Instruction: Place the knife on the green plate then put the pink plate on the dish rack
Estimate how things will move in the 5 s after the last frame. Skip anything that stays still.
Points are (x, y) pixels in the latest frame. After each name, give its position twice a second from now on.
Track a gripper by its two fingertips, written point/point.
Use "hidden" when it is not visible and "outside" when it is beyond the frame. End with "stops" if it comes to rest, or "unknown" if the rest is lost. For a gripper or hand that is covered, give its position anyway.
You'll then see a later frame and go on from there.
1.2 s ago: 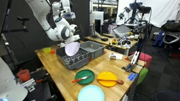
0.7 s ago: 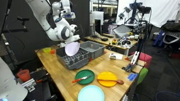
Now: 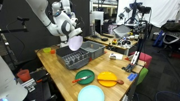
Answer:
pink plate: (75, 43) (75, 39) (75, 38) (78, 37) (77, 40) (76, 44) (76, 45) (75, 46) stops
gripper: (82, 36)/(82, 36) (82, 30)/(82, 30) (82, 30)/(81, 30) (84, 28)/(84, 28) (83, 32)/(82, 32) (81, 35)/(81, 35) (81, 35)/(81, 36) (79, 38)/(79, 38) stops

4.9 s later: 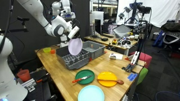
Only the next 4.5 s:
pink plate: (75, 47) (75, 46) (75, 46) (74, 47) (73, 48) (72, 48) (72, 49) (71, 50) stops
gripper: (80, 38)/(80, 38) (80, 38)/(80, 38) (79, 37)/(79, 37) (78, 38)/(78, 38) (76, 39)/(76, 39) (76, 39)/(76, 39) (75, 40)/(75, 41) (74, 43)/(72, 46) (73, 38)/(69, 44) (70, 33)/(65, 39)

